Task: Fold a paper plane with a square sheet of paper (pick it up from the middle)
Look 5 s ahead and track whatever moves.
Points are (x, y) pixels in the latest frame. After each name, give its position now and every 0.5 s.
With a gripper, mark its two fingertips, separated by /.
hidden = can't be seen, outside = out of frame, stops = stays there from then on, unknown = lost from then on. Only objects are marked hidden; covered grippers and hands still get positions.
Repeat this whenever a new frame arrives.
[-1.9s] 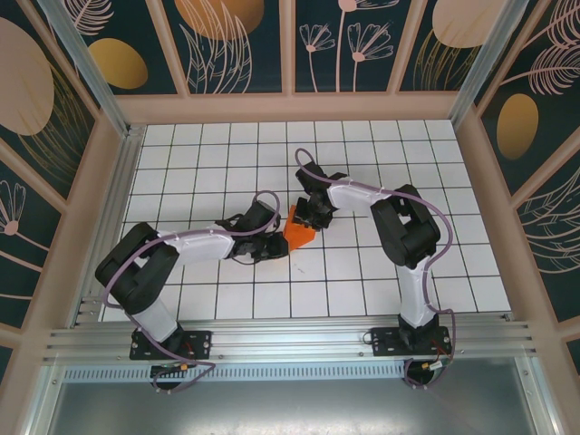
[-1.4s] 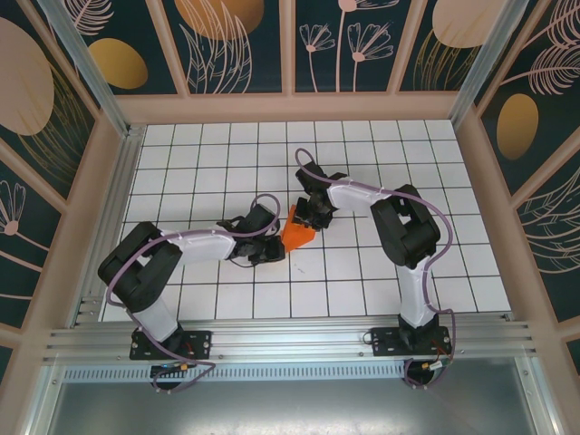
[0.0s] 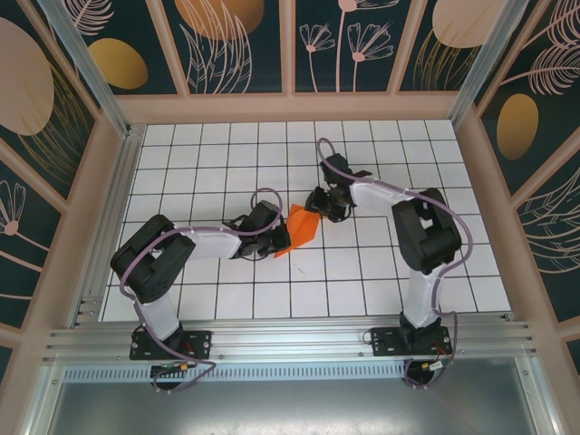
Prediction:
robot's right gripper: (308, 211)/(320, 215) (298, 229)/(299, 229) (292, 232)/(293, 233) (293, 233)/(294, 233) (300, 223)/(301, 223) (312, 203)/(312, 203) (318, 189)/(320, 189) (297, 220)/(299, 221) stops

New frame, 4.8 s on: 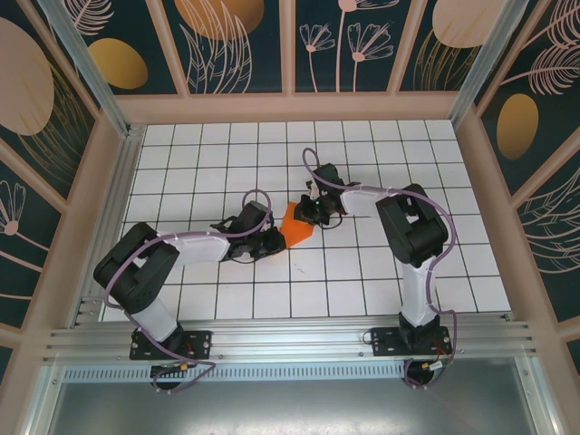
orange paper sheet: (295, 226) (294, 225) (294, 225) (293, 225) (293, 225) (293, 224) (293, 223) (292, 223) (291, 223) (290, 223) (301, 212)
robot's left gripper: (281, 247)/(284, 246) (282, 249)/(283, 249) (283, 243)/(285, 242) (280, 249)/(281, 249) (277, 250)/(279, 249) (263, 229)/(276, 222) (269, 230)/(278, 227) (272, 231)/(278, 229) (272, 231)/(278, 229) (270, 231)/(281, 226) (267, 227)/(280, 221)
robot's right gripper: (296, 219)/(298, 219) (296, 218)/(297, 219) (296, 218)/(297, 219) (295, 218)/(297, 219) (295, 217)/(296, 218) (295, 197)/(307, 202) (298, 212)/(310, 217) (294, 213)/(304, 218) (290, 211)/(298, 215) (291, 210)/(298, 215) (290, 212)/(290, 213)

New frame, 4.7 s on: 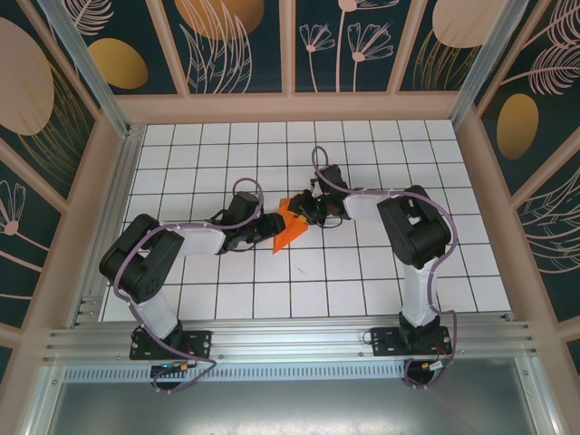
orange paper sheet: (290, 223) (309, 205) (333, 190) (359, 190) (323, 217) (322, 228) (321, 228) (318, 227) (303, 218) (288, 206) (282, 205)
robot's left gripper: (271, 230)/(282, 225) (263, 218)/(277, 211) (214, 203)/(234, 189) (194, 179)/(215, 162) (179, 147)/(202, 129) (181, 154)/(204, 136) (201, 191)/(222, 175) (210, 202)/(230, 186) (240, 228)/(256, 215) (269, 222)/(278, 215) (274, 211)/(277, 208)
robot's right gripper: (289, 211)/(296, 216) (292, 209)/(292, 209) (335, 175)/(335, 175) (348, 188)/(348, 188) (318, 220)/(322, 217) (270, 219)/(286, 213) (316, 201)/(329, 201) (316, 208)/(321, 208) (303, 200)/(303, 200) (292, 185)/(292, 185) (288, 182)/(288, 182)

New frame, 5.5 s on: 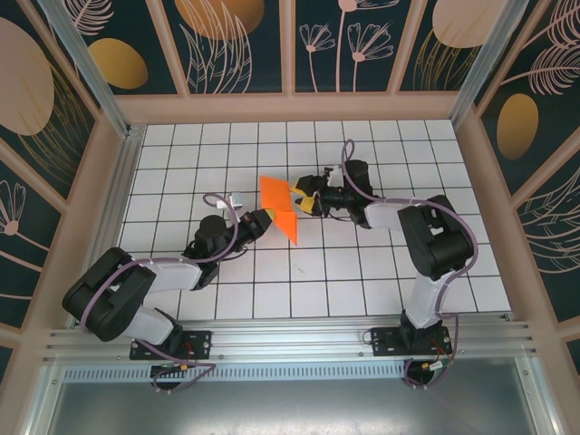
orange paper sheet: (279, 208) (281, 226) (283, 227) (285, 229) (287, 231) stops
robot's left gripper: (273, 213)/(273, 213) (274, 232)/(275, 232) (276, 234)/(276, 233) (278, 236)/(279, 235) (279, 236)/(279, 235) (280, 237)/(284, 235) (285, 237)/(286, 236) (285, 237)/(286, 237) (285, 237)/(286, 237) (286, 237)/(293, 235) (284, 247)/(292, 244)
robot's right gripper: (291, 188)/(296, 201) (301, 212)/(309, 216) (291, 235)/(297, 236) (295, 236)/(302, 237) (295, 237)/(302, 237) (299, 238)/(302, 238) (298, 237)/(302, 238) (304, 226)/(308, 227) (298, 238)/(299, 239) stops

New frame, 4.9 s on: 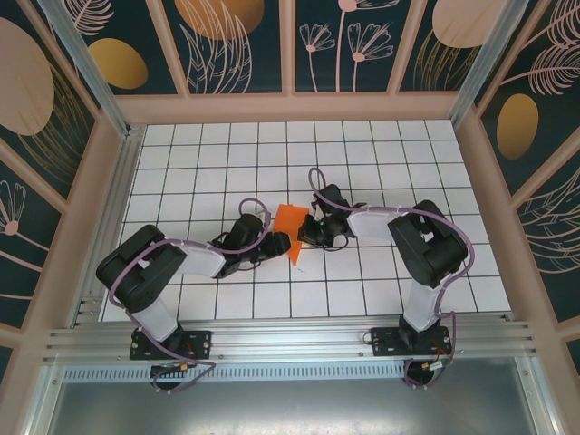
robot's right gripper: (300, 240)/(300, 240) (300, 240)/(300, 240) (299, 240)/(300, 240) (305, 220)/(309, 224) (306, 228)/(307, 229) (305, 231)/(305, 232) (304, 231)/(304, 231) (303, 230)/(304, 231) (307, 220)/(311, 224) (297, 223)/(298, 224) (297, 218)/(304, 224)

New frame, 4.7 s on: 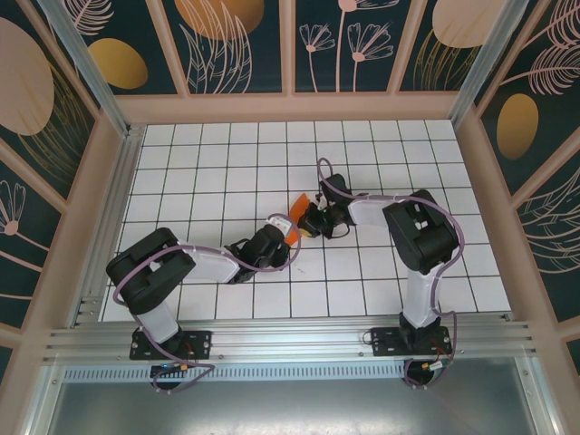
robot's left gripper: (283, 244)/(284, 245) (284, 243)/(284, 243) (284, 243)/(284, 243) (284, 243)/(284, 243) (284, 242)/(284, 243) (284, 242)/(284, 243) (284, 242)/(285, 243) (279, 241)/(289, 247) (279, 237)/(291, 241) (285, 237)/(290, 236) (292, 234)/(297, 233)
robot's right gripper: (298, 230)/(299, 230) (298, 209)/(305, 216) (287, 209)/(297, 218) (288, 216)/(296, 221) (297, 217)/(300, 219) (297, 215)/(300, 217) (298, 220)/(300, 221) (301, 225)/(301, 225) (298, 224)/(299, 224) (302, 223)/(302, 223) (303, 223)/(304, 223)

